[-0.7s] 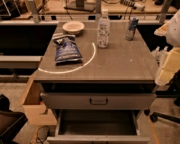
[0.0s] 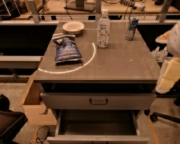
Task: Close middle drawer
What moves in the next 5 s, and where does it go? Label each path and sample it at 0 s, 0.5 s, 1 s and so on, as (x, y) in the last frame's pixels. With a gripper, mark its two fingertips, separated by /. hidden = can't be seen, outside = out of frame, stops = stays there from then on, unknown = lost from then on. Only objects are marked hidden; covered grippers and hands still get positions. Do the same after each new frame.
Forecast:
robot gripper: (156, 40)/(161, 91) (158, 65)/(161, 115) (159, 86)/(163, 136) (160, 92)/(162, 142) (161, 102)/(163, 143) (156, 120)/(160, 143) outside outside outside outside outside

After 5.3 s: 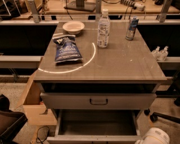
gray drawer with black handle: (98, 128) (98, 128) (98, 126) (98, 124) (98, 122) (98, 121) (97, 119) (97, 118) (97, 116) stops
robot gripper: outside (132, 140)/(134, 143) (129, 138)/(130, 143) (126, 135)/(128, 141) (124, 133)/(126, 139) (122, 130)/(124, 136) (120, 128)/(122, 134) (120, 126)/(121, 132) (119, 124)/(121, 130) (120, 123)/(121, 130) (120, 122)/(122, 129)

